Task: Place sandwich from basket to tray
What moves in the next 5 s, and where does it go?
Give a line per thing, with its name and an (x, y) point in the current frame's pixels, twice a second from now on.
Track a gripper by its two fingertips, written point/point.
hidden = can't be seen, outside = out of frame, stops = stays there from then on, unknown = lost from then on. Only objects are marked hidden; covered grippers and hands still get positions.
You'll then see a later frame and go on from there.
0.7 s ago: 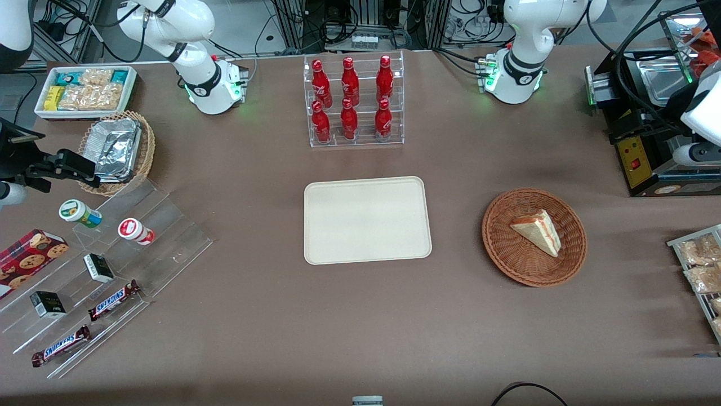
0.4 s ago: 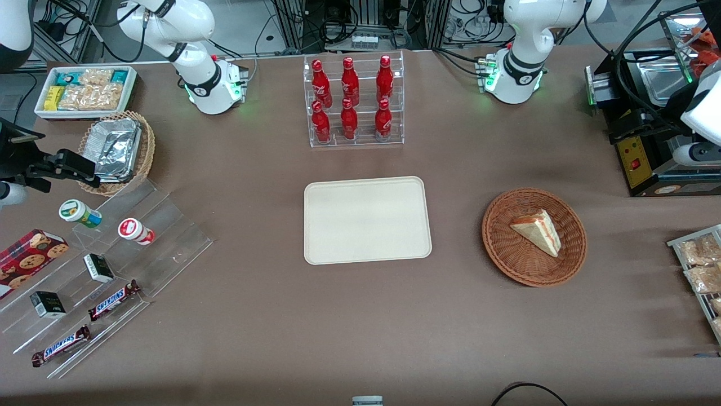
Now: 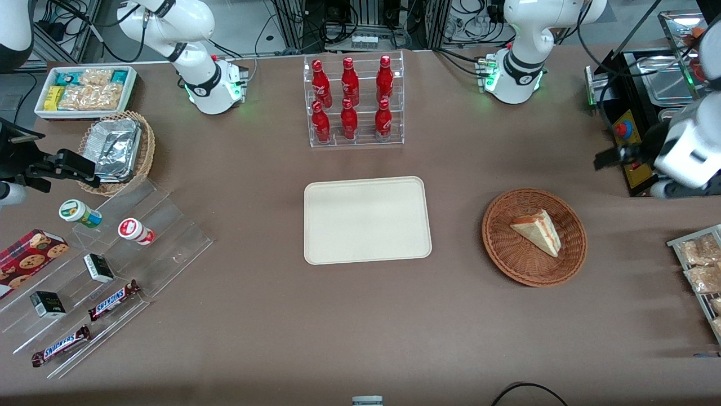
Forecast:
triangular sandwich: (539, 231) (539, 231) (539, 231) (539, 231) (539, 231) (542, 229) (548, 219) (509, 207) (436, 211) (384, 213) (368, 214)
gripper: (598, 166)/(639, 159) (571, 209)/(601, 192) (555, 224)/(577, 204) (539, 230)/(559, 209) (534, 230)/(553, 210) (535, 230)/(542, 222) (550, 213)/(554, 209) (510, 187)/(515, 184) (429, 194)/(435, 193) (377, 197)/(382, 197) (366, 202)/(371, 202)

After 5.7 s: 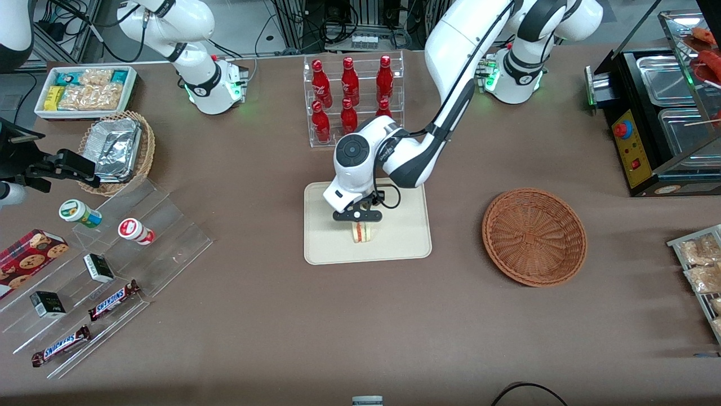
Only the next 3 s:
gripper: (356, 207)/(367, 207) (350, 205)/(381, 203) (411, 189)/(449, 178) (502, 172)/(545, 160) (596, 159)/(643, 150) (634, 160)/(681, 151) (635, 142)/(682, 138)

